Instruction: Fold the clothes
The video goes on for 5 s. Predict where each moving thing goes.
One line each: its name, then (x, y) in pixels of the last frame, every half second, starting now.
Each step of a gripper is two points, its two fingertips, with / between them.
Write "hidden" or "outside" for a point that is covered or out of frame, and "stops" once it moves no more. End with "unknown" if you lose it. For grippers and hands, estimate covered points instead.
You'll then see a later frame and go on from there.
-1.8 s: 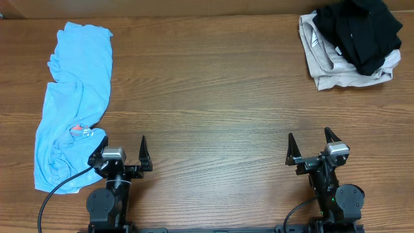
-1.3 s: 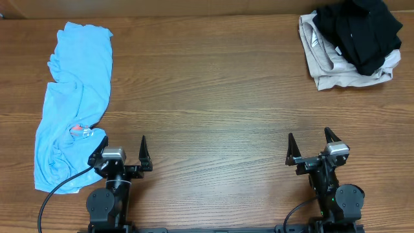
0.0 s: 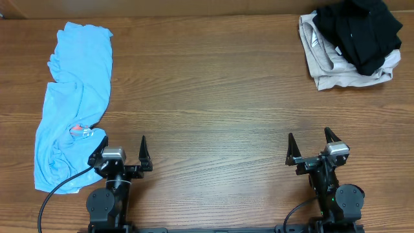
light blue T-shirt: (74, 109) (74, 109) (74, 109) (74, 109) (74, 109) (74, 109) (74, 109) (74, 109) (74, 109) (74, 108) (85, 99)
robot's left gripper: (108, 137)/(143, 137) (108, 137)/(143, 137) (110, 134)/(146, 137) (95, 119)/(137, 125) (104, 101)/(142, 106) (114, 81)/(147, 83) (53, 91)/(84, 83) (61, 97)/(86, 96) (68, 97)/(81, 96) (74, 96)/(74, 96) (62, 62)/(62, 62)
robot's right gripper: (289, 135)/(324, 129) (290, 134)/(325, 127) (284, 136)/(319, 124) (287, 128)/(324, 111) (270, 102)/(298, 91) (246, 97)/(259, 88) (243, 97)/(257, 91) (244, 96)/(260, 90) stops

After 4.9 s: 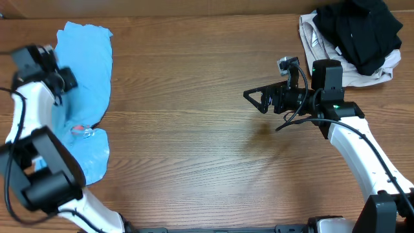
light blue T-shirt: (75, 107) (125, 66) (154, 65) (160, 63) (179, 70) (184, 75) (185, 77) (188, 79) (216, 74) (212, 81) (197, 91)
robot's left gripper: (68, 81)/(68, 81) (92, 2)/(92, 2) outside outside (167, 14)/(167, 14) (193, 25)/(193, 25) (190, 18)/(190, 18) (184, 18)/(184, 18) (151, 11)/(151, 11) (87, 10)/(87, 10) (87, 20)/(87, 20)
robot's right gripper: (245, 95)/(261, 89) (245, 98)/(261, 94) (243, 92)/(258, 89) (202, 87)/(221, 83) (204, 68)/(226, 71) (194, 80)/(214, 85) (198, 86)/(216, 90) (213, 91)/(214, 91) (267, 78)/(268, 78) (297, 89)/(297, 89) (295, 96)/(295, 96)

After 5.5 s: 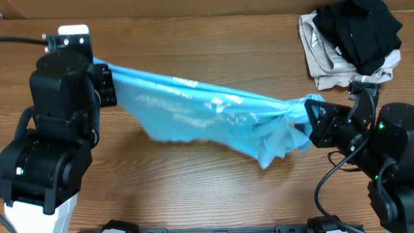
light blue T-shirt: (210, 115) (210, 133) (213, 129) (216, 124) (217, 123) (217, 123) (217, 123) (217, 123) (216, 123) (202, 119) (160, 110)
robot's left gripper: (84, 65)/(84, 65) (116, 82)/(116, 82) (138, 55)/(144, 56) (138, 71)/(163, 74) (154, 113)/(172, 114) (168, 126)/(168, 126) (152, 123)/(153, 123) (152, 121)/(159, 120) (158, 123)/(159, 123) (128, 109)/(128, 109) (67, 75)/(91, 67)
robot's right gripper: (307, 103)/(307, 103) (289, 100)/(289, 100) (270, 75)/(271, 75) (264, 61)/(293, 66) (268, 65)/(298, 71) (268, 65)/(298, 71) (269, 65)/(297, 71) (268, 65)/(297, 71) (268, 65)/(297, 71) (270, 65)/(299, 70) (266, 82)/(294, 88)

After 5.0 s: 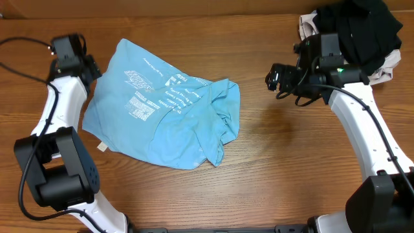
light blue T-shirt: (160, 110) (160, 110) (160, 110) (160, 110) (160, 110) (160, 108) (158, 104) (162, 101) (165, 97) (162, 94) (158, 92)
robot's left gripper: (67, 75)/(91, 67) (143, 86)/(167, 85) (197, 118)/(216, 131) (205, 143)/(219, 161) (198, 149)/(210, 166) (199, 155)/(199, 155) (187, 116)/(187, 116) (150, 64)/(151, 64) (136, 36)/(136, 36) (132, 20)/(132, 20) outside
robot's right gripper: (266, 82)/(294, 88) (264, 99)/(291, 105) (263, 97)/(291, 103) (264, 97)/(292, 103) (265, 97)/(292, 103) (265, 97)/(292, 103) (261, 95)/(289, 101) (238, 104)/(265, 104) (232, 115)/(249, 114) (230, 120)/(246, 118) (224, 123)/(238, 121)

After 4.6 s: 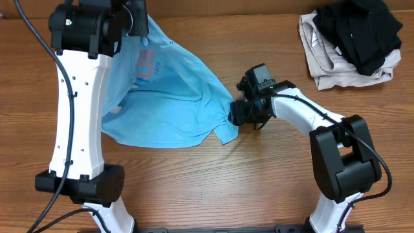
light blue T-shirt: (162, 94) (158, 92) (155, 91) (155, 91) (168, 84) (203, 68) (210, 60) (218, 69) (210, 49) (198, 22) (193, 13)
robot's left gripper: (131, 15)/(131, 15) outside outside outside outside outside outside outside outside outside outside
robot's right gripper: (229, 120)/(245, 119) (223, 125)/(234, 123) (225, 122)/(234, 120) (216, 118)/(232, 113) (229, 121)/(229, 121) (299, 56)/(299, 56) (380, 18)/(380, 18) outside (409, 3)/(409, 3) outside outside

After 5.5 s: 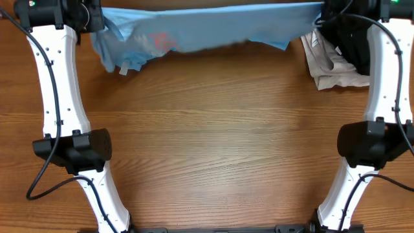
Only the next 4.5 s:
light blue T-shirt: (197, 31) (207, 50) (217, 69) (223, 92) (222, 95) (221, 94) stops
robot's left gripper: (90, 23)/(91, 23) (93, 48)/(93, 48) (100, 97)/(100, 97) (113, 139)/(113, 139) (117, 136)/(117, 136) (120, 114)/(120, 114) (127, 108)/(127, 108) (126, 102)/(146, 96) stops
robot's right gripper: (324, 12)/(324, 12) (342, 43)/(342, 43) (335, 89)/(335, 90) (335, 152)/(336, 152) (333, 148)/(333, 148) (329, 126)/(329, 126) (318, 105)/(320, 107) (304, 107)/(317, 114) (305, 119)/(314, 124) (312, 113)/(312, 113)

